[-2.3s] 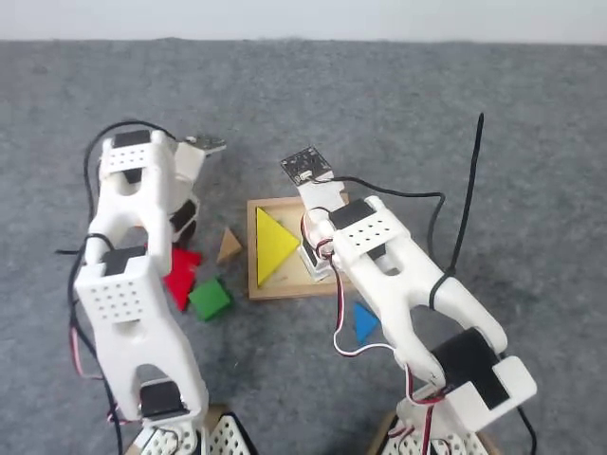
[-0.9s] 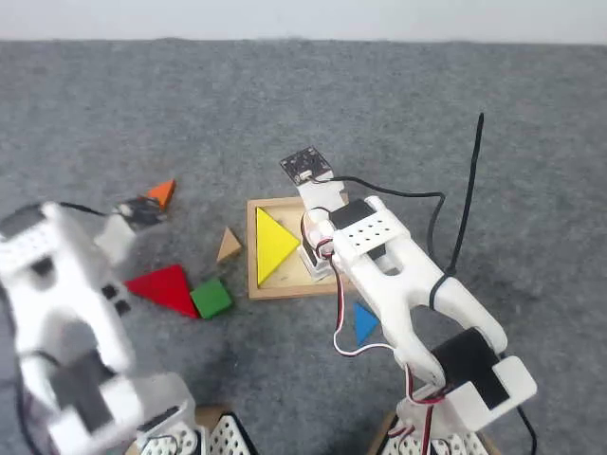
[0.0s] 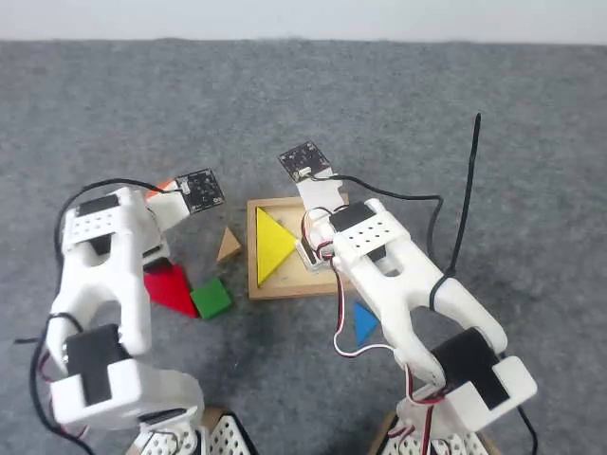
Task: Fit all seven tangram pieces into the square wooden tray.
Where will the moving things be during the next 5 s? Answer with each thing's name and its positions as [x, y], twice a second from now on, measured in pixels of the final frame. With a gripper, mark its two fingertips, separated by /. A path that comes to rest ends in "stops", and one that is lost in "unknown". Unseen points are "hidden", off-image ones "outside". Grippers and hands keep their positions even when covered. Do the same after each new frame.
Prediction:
large red triangle: [166, 289] [166, 289] [169, 286] [176, 273] [178, 266] [177, 264] [181, 261] [186, 255] stops
green square block: [211, 299] [211, 299] [212, 298] [226, 292] [231, 289] stops
left gripper: [162, 276]/[156, 261] [158, 292]/[154, 274] [165, 307]/[167, 268] [188, 294]/[170, 256] [194, 277]/[172, 247] [183, 277]/[175, 242] [180, 280]/[178, 238] [184, 278]/[180, 234] [186, 278]/[179, 233] [190, 279]/[176, 234] [193, 278]/[175, 233]

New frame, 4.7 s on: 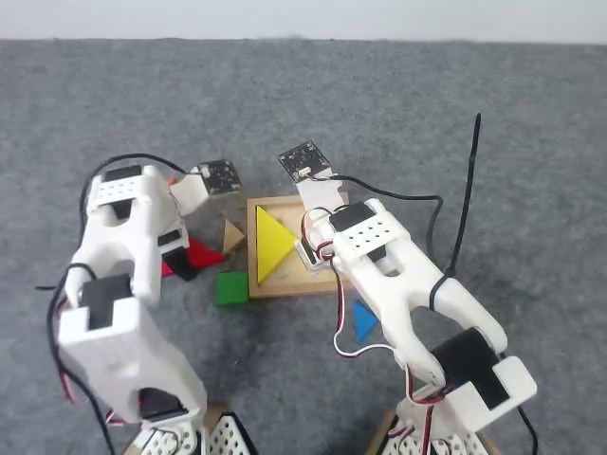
left gripper: [192, 280]/[175, 234] [193, 277]/[175, 233] [195, 275]/[176, 231] [194, 272]/[176, 230] [184, 261]/[172, 230] [181, 256]/[171, 232] [185, 262]/[172, 232] [191, 270]/[173, 232] [189, 278]/[170, 238] [179, 267]/[166, 240] [174, 274]/[164, 247]

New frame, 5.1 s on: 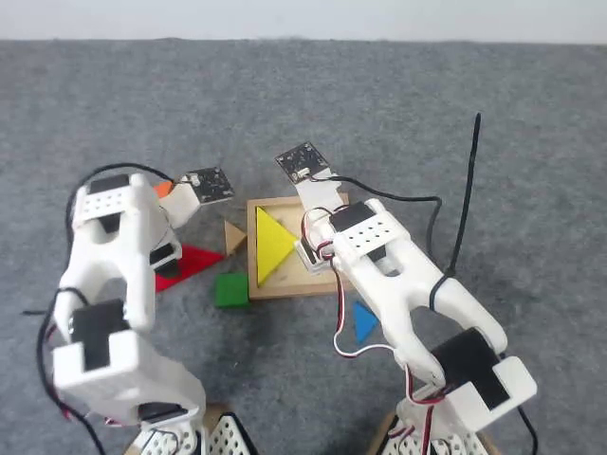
large red triangle: [181, 263] [180, 260] [179, 258] [179, 259] [181, 260] [193, 249] [213, 229] [276, 212] [288, 219] [300, 227] [310, 234]
left gripper: [174, 277]/[164, 248] [177, 278]/[165, 243] [181, 279]/[166, 237] [182, 280]/[166, 237] [190, 278]/[165, 239] [208, 260]/[174, 233] [232, 232]/[189, 221] [297, 209]/[253, 211] [310, 212]/[265, 224] [308, 205]/[261, 219] [283, 194]/[234, 208]
right gripper: [312, 257]/[322, 252] [312, 257]/[322, 252] [312, 257]/[322, 252] [312, 257]/[322, 252] [312, 257]/[322, 252] [324, 252]/[334, 248] [344, 243]/[354, 240] [375, 226]/[385, 225] [375, 226]/[385, 225] [369, 228]/[379, 227] [351, 241]/[361, 238]

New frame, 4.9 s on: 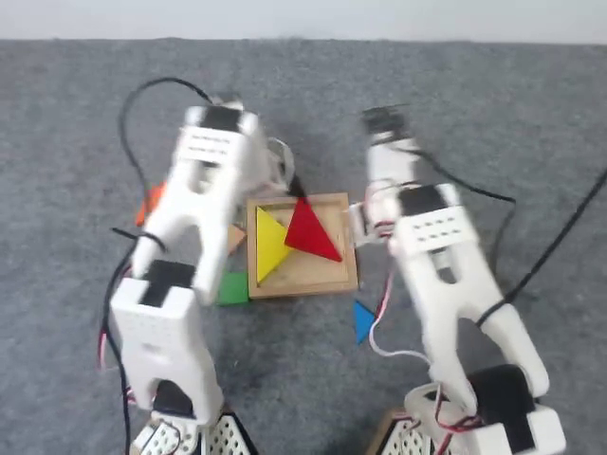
large red triangle: [310, 234] [310, 234] [310, 234] [311, 233] [313, 232] [314, 230] [314, 230] [314, 230] [316, 229] [318, 227] [319, 222]
left gripper: [304, 197]/[254, 212] [198, 182]/[152, 192] [175, 212]/[142, 216] [179, 226]/[147, 229] [183, 239]/[152, 242] [187, 252]/[156, 255] stops
right gripper: [363, 231]/[374, 229] [303, 282]/[310, 274] [302, 276]/[309, 268] [306, 266]/[312, 258] [310, 256]/[316, 247] [314, 246]/[319, 237] [315, 251]/[319, 241] [316, 255]/[320, 246] [317, 256]/[323, 248] [319, 255]/[326, 247] [320, 246]/[326, 237]

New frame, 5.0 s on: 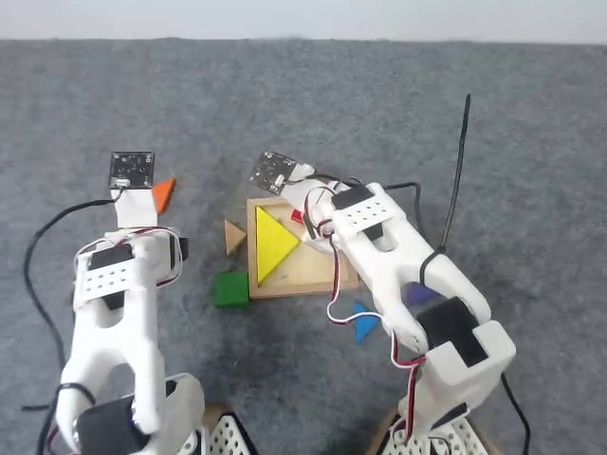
large red triangle: [319, 222] [317, 213] [315, 213] [298, 210] [288, 212] [286, 216] [286, 216] [286, 216] [289, 226] [292, 235] [294, 243]
green square block: [231, 289] [231, 289] [230, 289] [223, 290] [216, 291] stops
square wooden tray: [302, 246] [302, 246] [300, 247] [295, 255] [290, 262] [288, 266] [288, 266] [288, 266] [288, 268] stops
large yellow triangle: [273, 244] [273, 244] [272, 245] [266, 251] [262, 257] [260, 260] [260, 260] [260, 260] [260, 262] [261, 265] [261, 267]
right gripper: [320, 246]/[326, 237] [322, 235]/[328, 226] [314, 240]/[317, 230] [313, 227]/[315, 217] [315, 221]/[316, 210] [320, 211]/[322, 201] [305, 191]/[311, 183] [271, 184]/[281, 179] [277, 200]/[286, 195] [283, 217]/[292, 211] [293, 231]/[301, 224]

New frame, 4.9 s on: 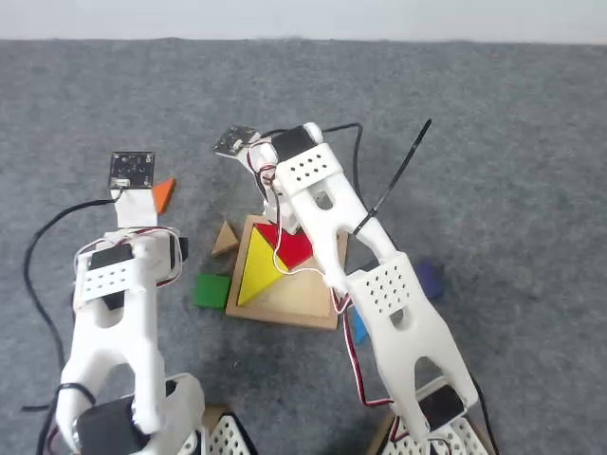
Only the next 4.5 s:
left gripper: [188, 252]/[157, 255] [185, 245]/[154, 248] [182, 238]/[151, 241] [174, 214]/[143, 214] [179, 212]/[147, 208] [184, 229]/[152, 224] [192, 253]/[161, 248] [210, 259]/[180, 252] [230, 245]/[201, 238] [240, 250]/[210, 245]
right gripper: [288, 230]/[296, 224] [312, 234]/[320, 227] [335, 237]/[343, 231] [352, 264]/[360, 257] [369, 273]/[378, 267] [356, 305]/[365, 298] [354, 323]/[363, 316] [368, 314]/[377, 308] stops

